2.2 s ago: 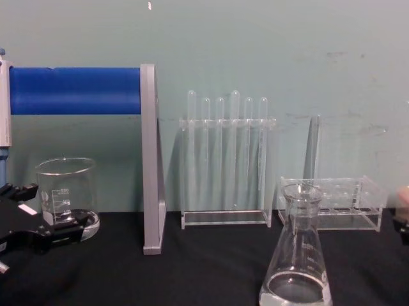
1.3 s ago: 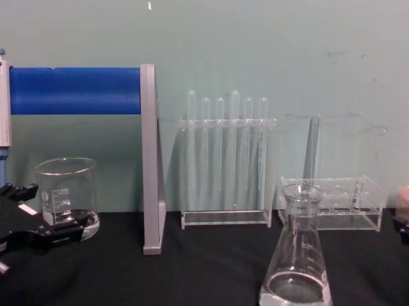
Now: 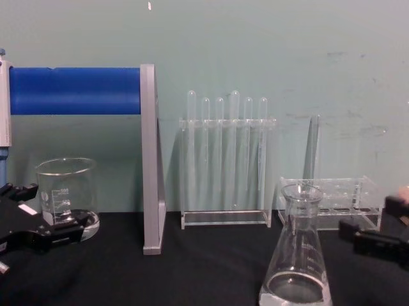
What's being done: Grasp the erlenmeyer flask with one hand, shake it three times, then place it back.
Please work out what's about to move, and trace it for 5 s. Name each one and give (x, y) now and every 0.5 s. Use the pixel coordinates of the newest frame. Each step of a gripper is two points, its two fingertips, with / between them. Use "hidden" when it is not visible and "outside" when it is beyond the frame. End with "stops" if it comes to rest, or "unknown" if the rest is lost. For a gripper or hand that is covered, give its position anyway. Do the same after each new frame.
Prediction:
glass erlenmeyer flask: (298, 258) (298, 258) (298, 258) (298, 258) (298, 258) (298, 257) (300, 257) (303, 222) (308, 191) (308, 181) (293, 187)
robot's right gripper: (343, 224)/(388, 201) (312, 244)/(356, 222) (285, 230)/(329, 209) (272, 219)/(315, 199) (268, 218)/(311, 199) (272, 215)/(307, 200) (280, 212)/(300, 203) (282, 181)/(303, 173) (289, 129)/(311, 122) (289, 129)/(311, 122) (278, 134)/(300, 127)

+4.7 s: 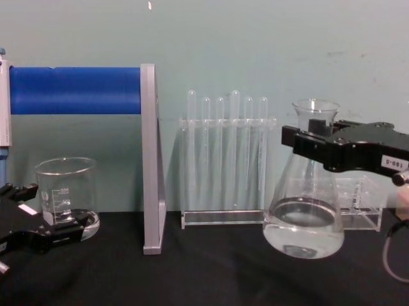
glass erlenmeyer flask: (307, 182) (284, 190) (213, 208) (221, 203) (228, 197) (290, 173) (359, 154) (376, 153) (300, 165) (204, 193) (170, 215)
robot's right gripper: (287, 131)/(309, 124) (264, 137)/(286, 129) (185, 147)/(210, 136) (128, 159)/(156, 145) (162, 151)/(187, 138) (272, 118)/(294, 111) (353, 103)/(376, 98) (360, 105)/(384, 100) (280, 114)/(302, 108) (175, 132)/(200, 122) (121, 156)/(150, 142)

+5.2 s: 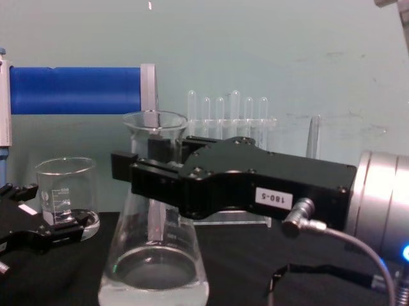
glass erlenmeyer flask: (154, 226) (240, 184) (330, 156) (361, 152) (338, 159) (247, 185) (181, 216) (213, 200) (303, 165) (365, 153) (368, 155)
robot's right gripper: (118, 157)/(148, 143) (215, 126)/(238, 117) (318, 103)/(340, 97) (368, 102)/(391, 97) (323, 107)/(346, 101) (218, 128)/(240, 118) (137, 157)/(163, 142) (174, 141)/(197, 128) (288, 111)/(310, 104) (356, 104)/(379, 99) (357, 106)/(379, 101)

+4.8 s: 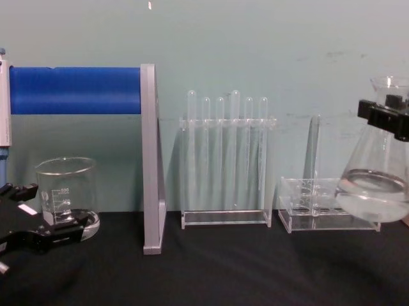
glass erlenmeyer flask: (380, 152) (354, 157) (296, 170) (281, 187) (275, 212) (273, 232) (271, 252) (269, 269) (270, 272) stops
robot's right gripper: (364, 105)/(387, 99) (334, 109)/(356, 103) (277, 118)/(298, 111) (260, 135)/(281, 127) (253, 162)/(274, 153) (250, 192)/(270, 183) (247, 213)/(267, 203) (248, 223)/(268, 213) (248, 228)/(268, 218) (248, 228)/(268, 218) (240, 234)/(275, 216)

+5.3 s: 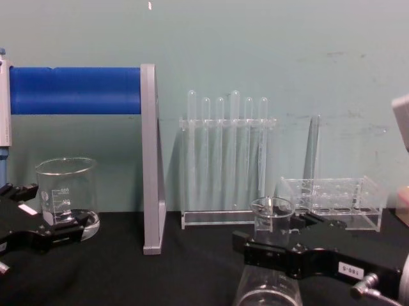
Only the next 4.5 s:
robot's right gripper: (236, 236)/(280, 214) (242, 241)/(285, 216) (284, 259)/(323, 228) (352, 217)/(392, 192) (372, 193)/outside (352, 212)/(402, 189) stops

